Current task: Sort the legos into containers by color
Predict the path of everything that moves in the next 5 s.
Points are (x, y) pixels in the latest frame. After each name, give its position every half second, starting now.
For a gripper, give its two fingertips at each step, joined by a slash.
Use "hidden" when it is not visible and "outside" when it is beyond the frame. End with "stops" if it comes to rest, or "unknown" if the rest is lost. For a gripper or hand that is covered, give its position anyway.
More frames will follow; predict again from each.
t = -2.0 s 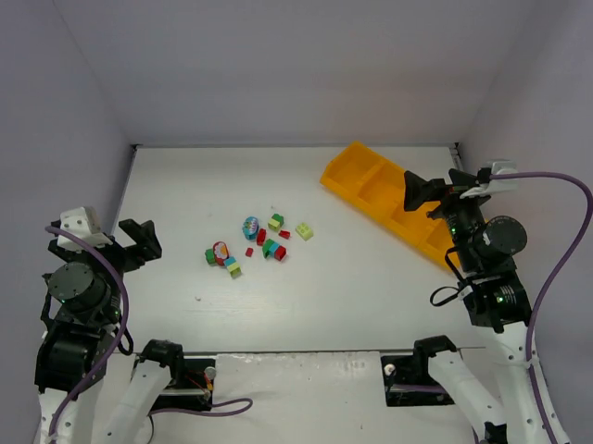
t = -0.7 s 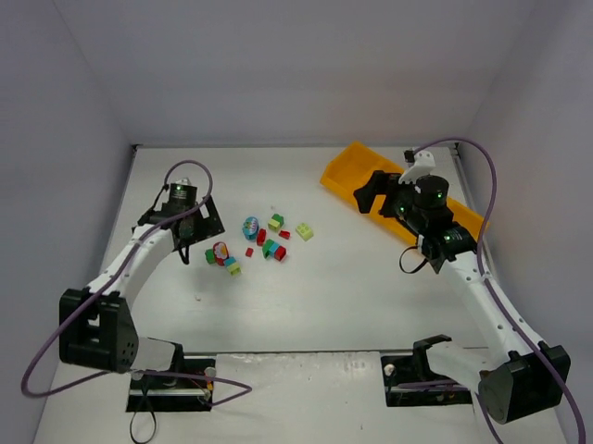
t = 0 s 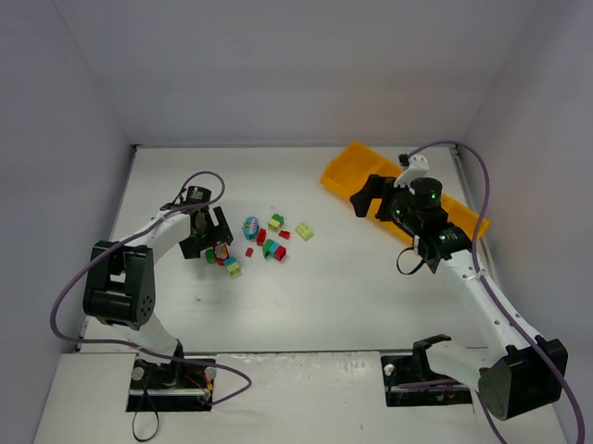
red oval flower brick: (221, 253) (222, 253) (230, 220) (259, 205) (263, 204) (265, 205) (265, 204) (265, 203) (273, 201) (307, 181) (314, 175)
green square brick: (210, 256) (211, 256) (219, 224) (249, 213) (252, 211) (253, 212) (253, 212) (253, 211) (262, 207) (295, 185) (300, 180)
robot's left gripper: (204, 254)/(229, 244) (212, 252)/(227, 246) (220, 218)/(234, 211) (250, 206)/(261, 198) (252, 204)/(263, 195) (254, 206)/(266, 197) (254, 205)/(266, 196) (255, 204)/(266, 196) (242, 201)/(263, 192) (243, 176)/(256, 178) (282, 172)/(284, 182)
robot's right gripper: (351, 198)/(380, 198) (347, 200)/(376, 200) (303, 219)/(328, 211) (260, 217)/(284, 208) (260, 213)/(277, 207) (261, 210)/(272, 205) (257, 212)/(270, 206) (261, 209)/(267, 206) (271, 206)/(278, 203) (314, 179)/(320, 178) (314, 179)/(317, 176)

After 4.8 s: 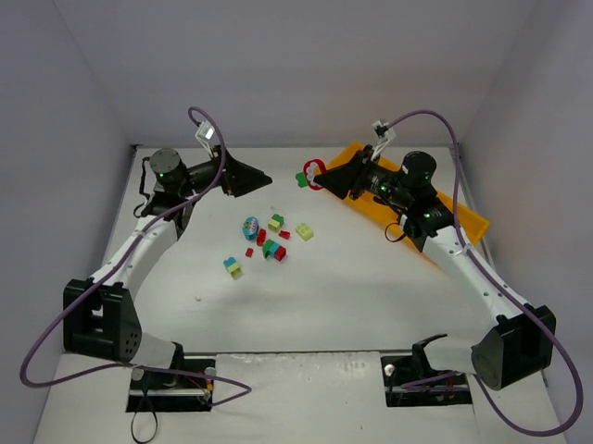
red oval flower brick: (315, 174) (312, 175) (310, 175) (309, 174) (310, 177) (318, 176) (332, 170) (347, 164) (350, 166) (351, 174) (350, 174)
green square brick: (302, 179) (298, 181) (296, 180) (296, 179) (296, 182) (290, 190) (279, 199) (268, 208) (264, 212) (266, 211) (271, 198)
robot's left gripper: (266, 174)/(271, 178) (290, 174)/(291, 187) (296, 171)/(297, 182) (301, 178)/(301, 183) (301, 181)/(301, 184) (297, 194)/(297, 196) (282, 206)/(284, 208) (265, 211)/(269, 212) (264, 214)/(268, 215) (265, 213)/(270, 214) (271, 202)/(275, 203)
robot's right gripper: (316, 178)/(320, 176) (313, 179)/(315, 176) (312, 179)/(315, 176) (311, 179)/(313, 175) (311, 181)/(313, 177) (333, 170)/(336, 167) (354, 150)/(361, 150) (352, 158)/(359, 159) (347, 164)/(353, 165) (343, 163)/(354, 165) (338, 154)/(350, 153)

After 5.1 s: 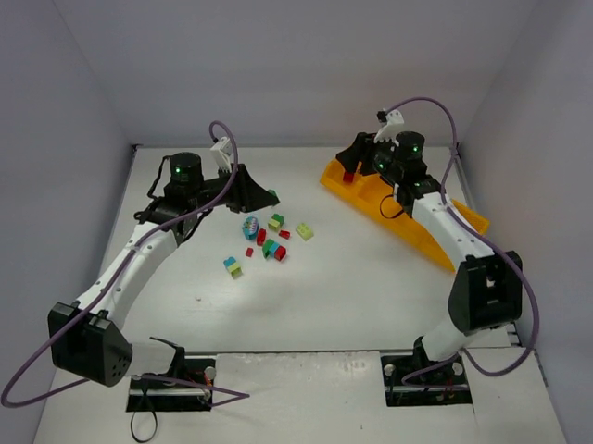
green square brick: (271, 196) (283, 182) (296, 171) (300, 169) (304, 167) (306, 166) (311, 167) hidden hidden hidden (378, 201)
robot's left gripper: (272, 198)/(276, 198) (285, 179)/(287, 176) (297, 172)/(299, 168) (299, 170)/(301, 166) (305, 171)/(306, 166) (307, 171)/(308, 166) (306, 177)/(310, 164) (273, 183)/(284, 170) (233, 221)/(251, 217) (223, 233)/(243, 230) (222, 234)/(243, 231)
robot's right gripper: (336, 156)/(348, 154) (306, 187)/(318, 178) (297, 191)/(308, 180) (297, 177)/(309, 166) (294, 177)/(306, 166) (296, 173)/(301, 168) (302, 171)/(307, 167) (340, 167)/(345, 166) (369, 181)/(374, 181) (372, 186)/(379, 187) (369, 181)/(380, 183)

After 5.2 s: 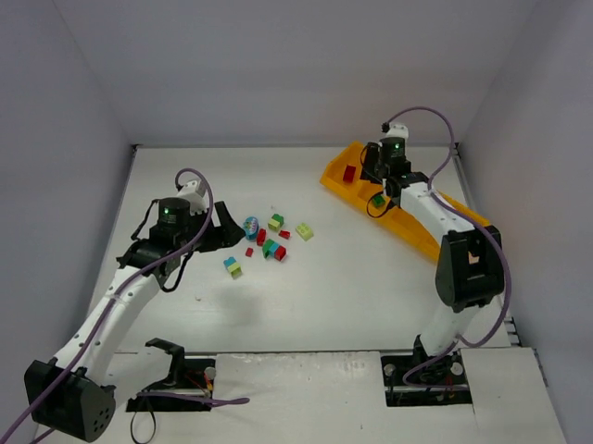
lime rectangular brick: (304, 231) (304, 231) (304, 231) (304, 231) (308, 231) hidden hidden (410, 212) (410, 215) hidden (410, 215)
robot's left gripper: (222, 235)/(243, 232) (223, 238)/(244, 234) (219, 239)/(241, 236) (218, 241)/(240, 239) (218, 242)/(239, 240) (218, 246)/(239, 244) (219, 247)/(240, 246) (217, 246)/(239, 246) (217, 246)/(238, 245) stops
robot's right gripper: (363, 170)/(375, 171) (307, 195)/(325, 187) (295, 225)/(311, 216) (295, 230)/(307, 224) (299, 229)/(305, 226) (375, 183)/(383, 184) (415, 194)/(422, 198) (412, 202)/(422, 208) (398, 180)/(408, 183) (321, 201)/(333, 198) (283, 240)/(296, 231)

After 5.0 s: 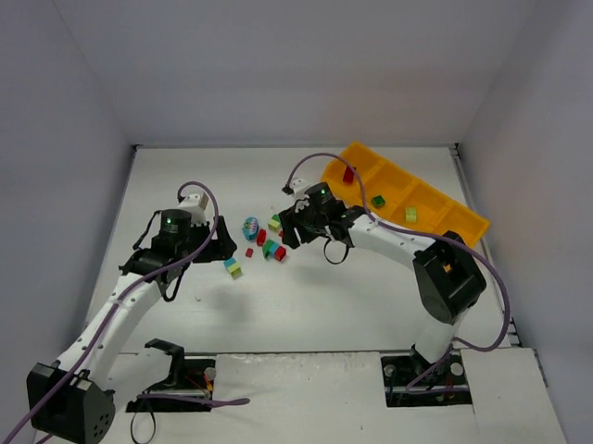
cyan square brick: (230, 263) (230, 263) hidden hidden (229, 258) (229, 258) (229, 258) (229, 259) (229, 259) (232, 246) (240, 222)
lime square brick: (234, 270) (234, 270) (234, 270) hidden (234, 265) (236, 263) (236, 263) hidden hidden hidden (247, 228)
robot's left gripper: (212, 246)/(234, 245) (200, 249)/(224, 245) (174, 239)/(200, 232) (174, 244)/(200, 237) (177, 246)/(203, 240) (178, 245)/(204, 238) (180, 246)/(205, 240) (180, 246)/(205, 240) (180, 246)/(205, 240) (182, 246)/(207, 240) (210, 227)/(232, 223)
robot's right gripper: (282, 241)/(295, 233) (250, 258)/(264, 245) (235, 275)/(248, 263) (228, 274)/(241, 263) (237, 266)/(250, 256) (245, 265)/(256, 255) (235, 267)/(248, 254) (232, 267)/(244, 254) (231, 267)/(240, 257) (235, 265)/(240, 260) (244, 230)/(249, 224)

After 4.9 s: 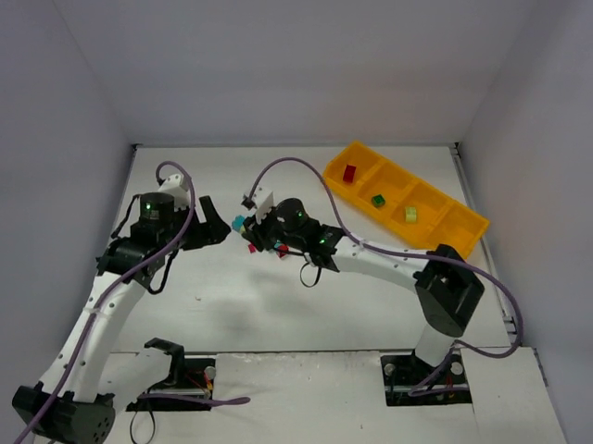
cyan square brick: (238, 223) (250, 219) (257, 209) (259, 208) (260, 208) (261, 208) (261, 207) (261, 206) (262, 205) (263, 202) (261, 200)
lime square brick: (246, 228) (257, 225) (265, 215) (267, 214) (267, 213) (268, 213) (269, 213) (269, 212) (270, 210) (272, 209) (279, 217)
robot's left gripper: (205, 232)/(228, 228) (237, 204)/(255, 202) (246, 207)/(260, 203) (259, 203)/(267, 200) (260, 202)/(265, 200) (260, 202)/(267, 199) (260, 205)/(270, 200) (262, 202)/(268, 199) (263, 205)/(268, 201) (264, 202)/(267, 200) (262, 200)/(264, 198)
robot's right gripper: (243, 235)/(248, 229) (255, 229)/(260, 223) (261, 221)/(267, 214) (263, 219)/(269, 212) (264, 217)/(270, 211) (264, 217)/(271, 210) (265, 219)/(271, 213) (265, 218)/(271, 212) (265, 217)/(272, 210) (266, 214)/(272, 208) (277, 224)/(283, 218)

